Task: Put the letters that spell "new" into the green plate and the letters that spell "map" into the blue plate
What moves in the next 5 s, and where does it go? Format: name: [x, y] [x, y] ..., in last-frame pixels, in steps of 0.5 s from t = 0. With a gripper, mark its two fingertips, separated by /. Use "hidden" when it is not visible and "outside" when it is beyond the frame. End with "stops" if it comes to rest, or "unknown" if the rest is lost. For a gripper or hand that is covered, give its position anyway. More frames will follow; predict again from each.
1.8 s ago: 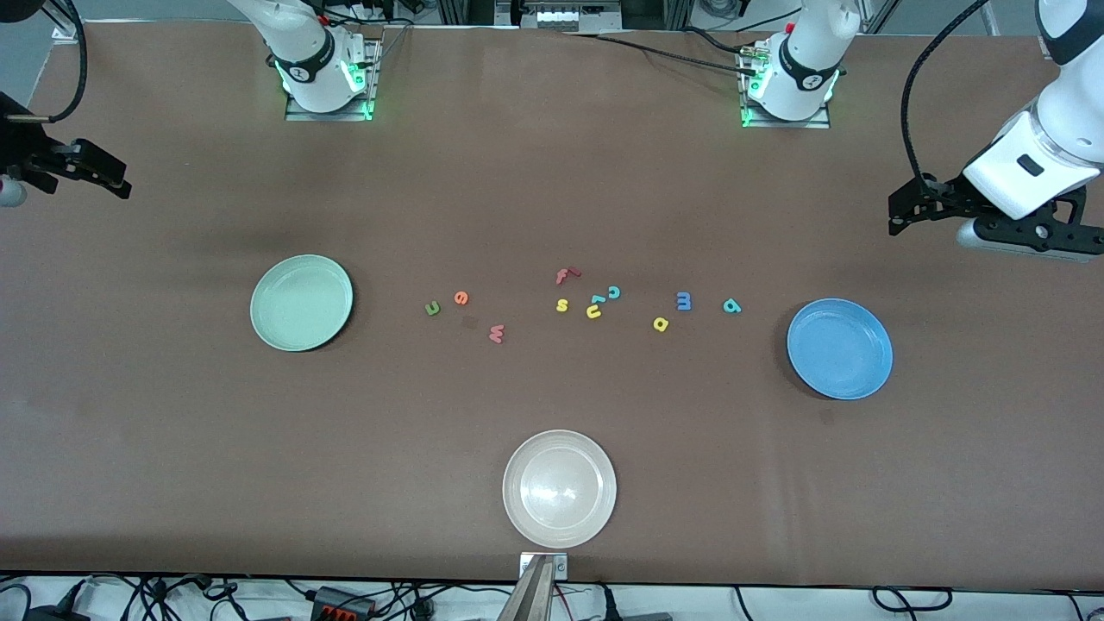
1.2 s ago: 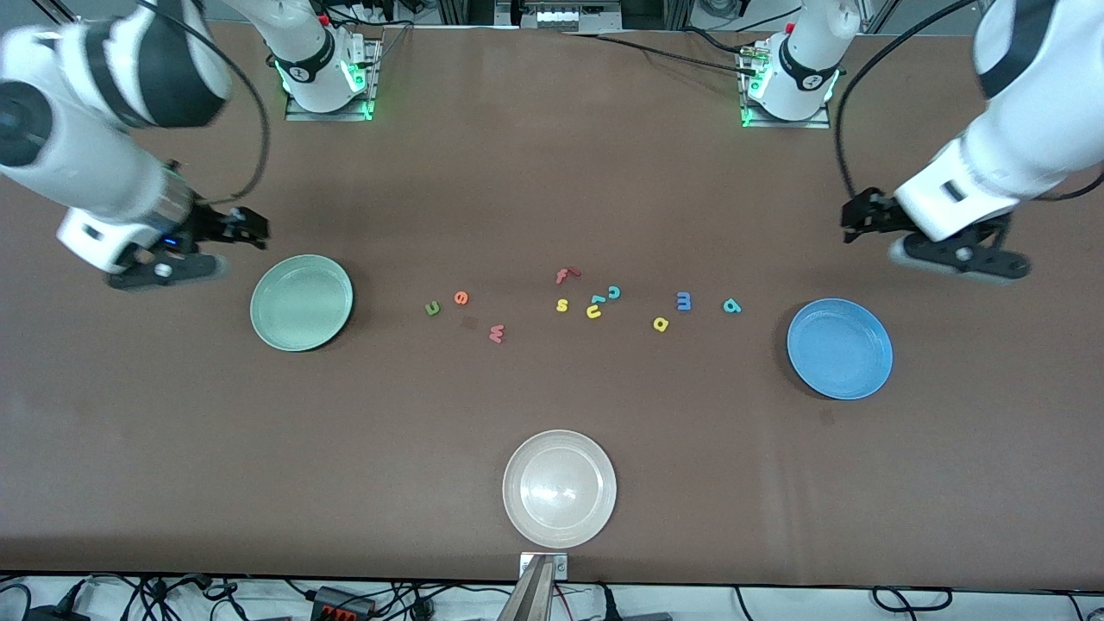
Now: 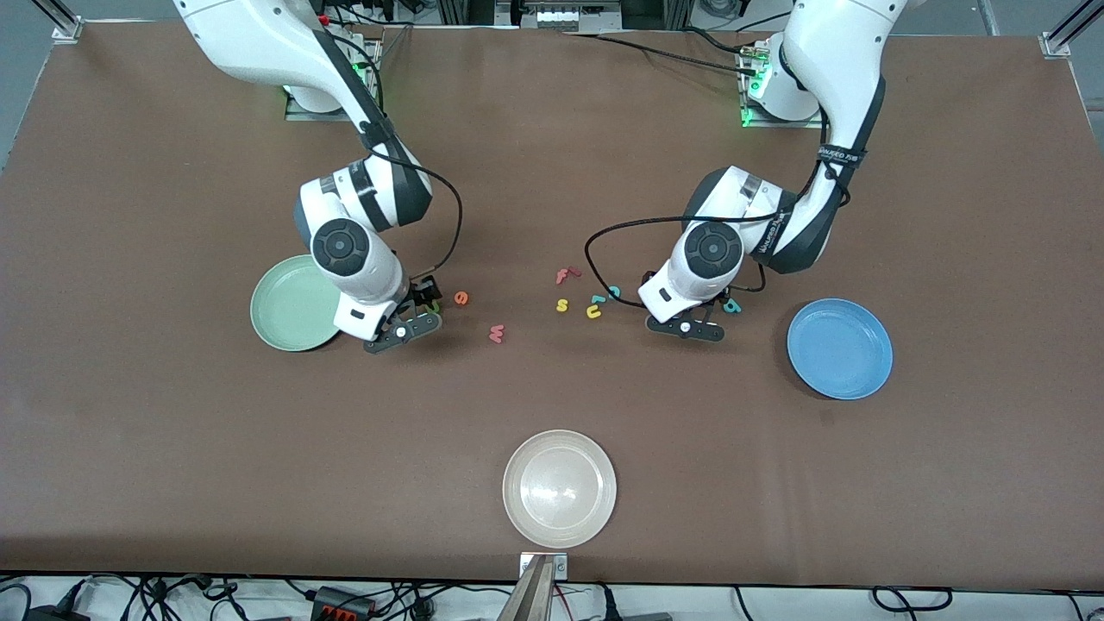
robot's left gripper: [657, 290]/[703, 298] [662, 294]/[705, 300] [669, 297]/[699, 302] [674, 300]/[688, 302] [701, 299]/[714, 302] [790, 310]/[804, 315] [816, 329]/[830, 336] [788, 314]/[828, 336] [737, 295]/[786, 300] [735, 307]/[777, 293] [725, 304]/[753, 293]
robot's right gripper: [389, 319]/[427, 304] [414, 316]/[450, 303] [417, 315]/[447, 303] [419, 311]/[442, 302] [422, 308]/[434, 303] [347, 312]/[361, 310] [303, 295]/[316, 295] [308, 296]/[321, 296] [294, 307]/[335, 304] [389, 298]/[436, 297] [435, 289]/[474, 295]

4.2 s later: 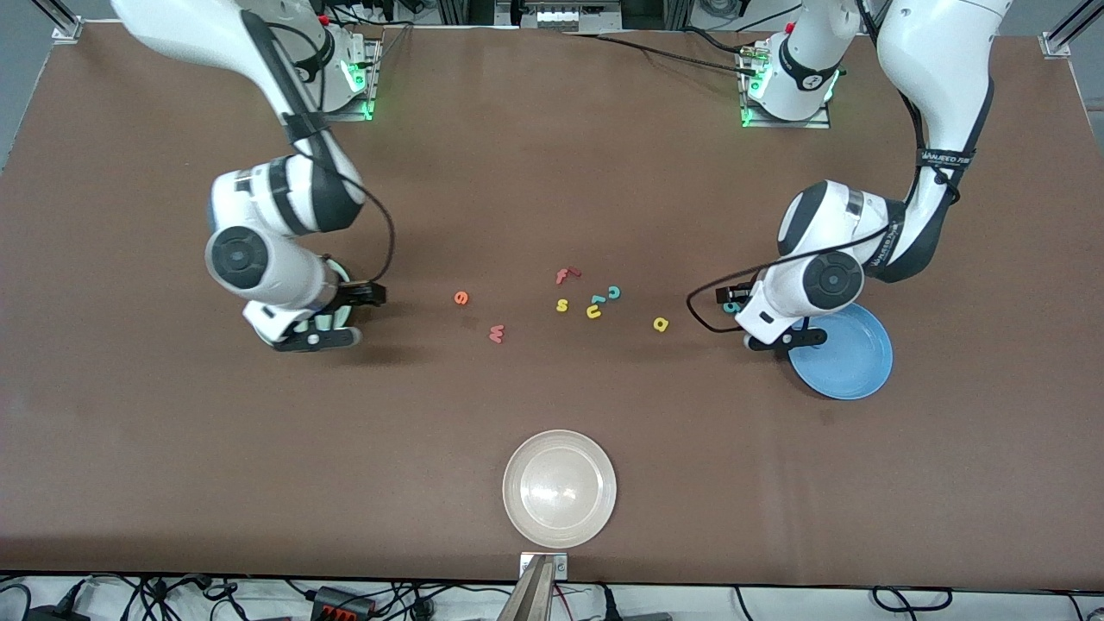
teal letter p: [731, 305] hidden hidden hidden hidden hidden hidden hidden [847, 333] stops
robot's left gripper: [729, 295]/[775, 290] [728, 306]/[768, 291] [723, 309]/[748, 299] [725, 310]/[738, 305] [737, 309]/[749, 306] [826, 320]/[840, 322] [838, 330]/[860, 338] [802, 324]/[845, 347] [707, 309]/[747, 338] [638, 306]/[678, 328] [639, 313]/[676, 331]
robot's right gripper: [326, 306]/[374, 302] [409, 295]/[453, 297] [443, 286]/[477, 292] [445, 291]/[475, 298] [450, 294]/[473, 300] [456, 298]/[469, 301] [429, 313]/[441, 316] [330, 307]/[343, 309] [284, 296]/[297, 297] [284, 302]/[297, 303] [266, 311]/[304, 313]

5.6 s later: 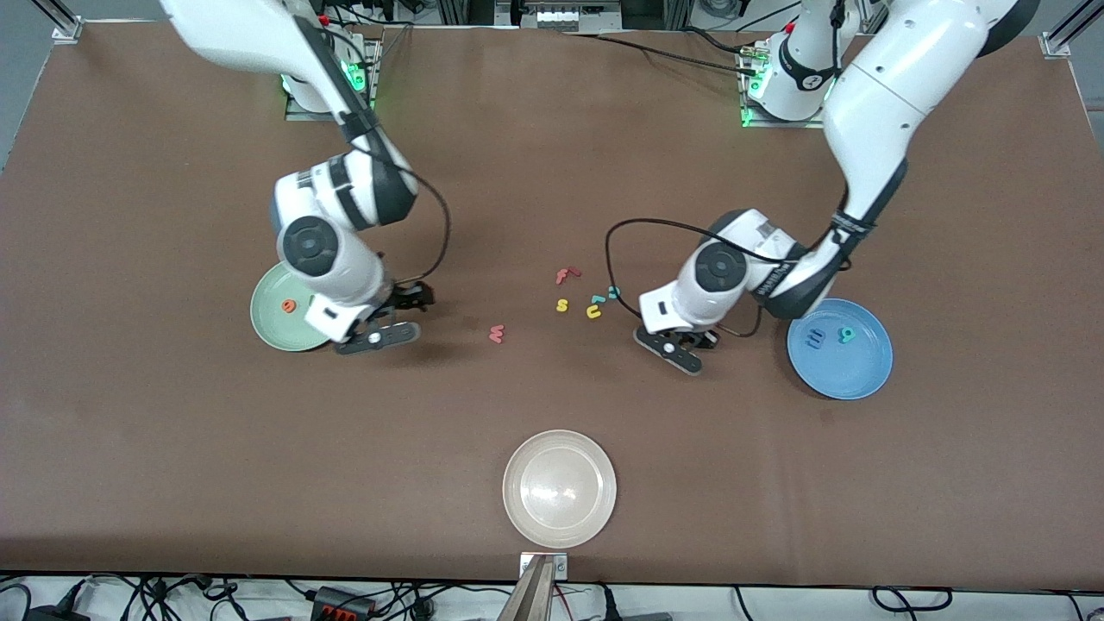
red letter w: [497, 333] [497, 333] [497, 333] [497, 333] [497, 333] hidden hidden hidden hidden hidden [331, 290]
robot's left gripper: [669, 332]/[680, 339] [757, 338]/[769, 347] [831, 348]/[842, 358] [836, 349]/[865, 378] [826, 316]/[870, 349] [828, 282]/[890, 299] [862, 272]/[931, 275] [892, 257]/[961, 255] [886, 244]/[953, 246] [888, 242]/[954, 242] [897, 236]/[963, 236]
robot's right gripper: [373, 318]/[421, 307] [446, 315]/[492, 316] [476, 324]/[511, 331] [481, 325]/[510, 331] [491, 328]/[503, 331] [445, 330]/[457, 333] [355, 300]/[368, 302] [319, 280]/[332, 282] [318, 282]/[336, 284] [279, 280]/[328, 288] [213, 289]/[268, 301]

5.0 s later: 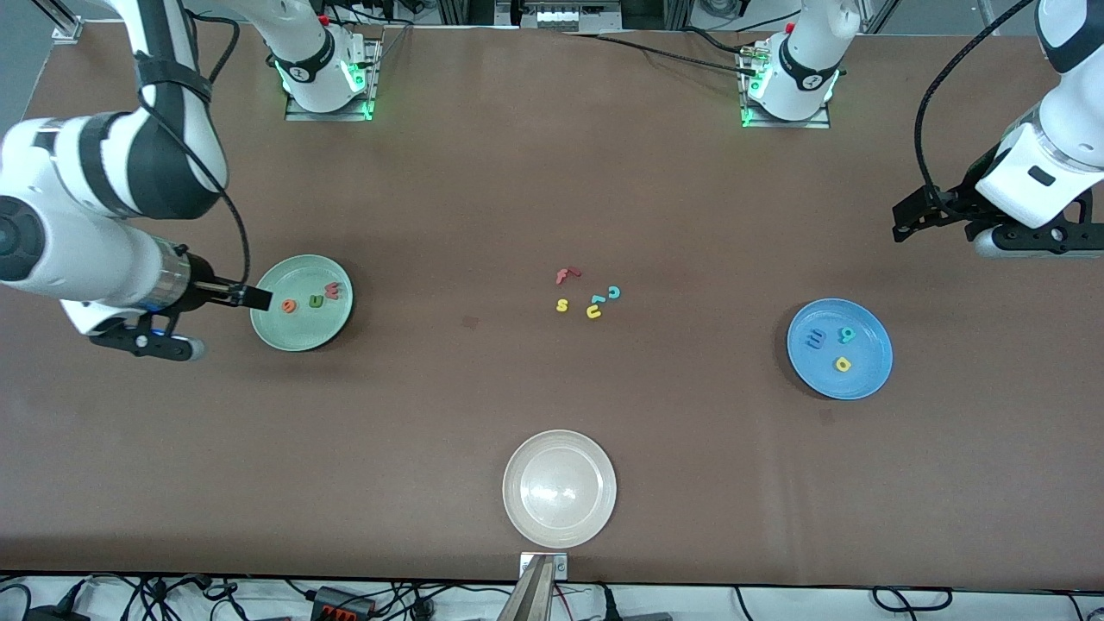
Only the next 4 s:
robot's right gripper: [209, 290]/[265, 302] [104, 286]/[165, 301] [9, 264]/[81, 274] [20, 237]/[90, 245] [32, 208]/[100, 215] [35, 209]/[103, 215] stops

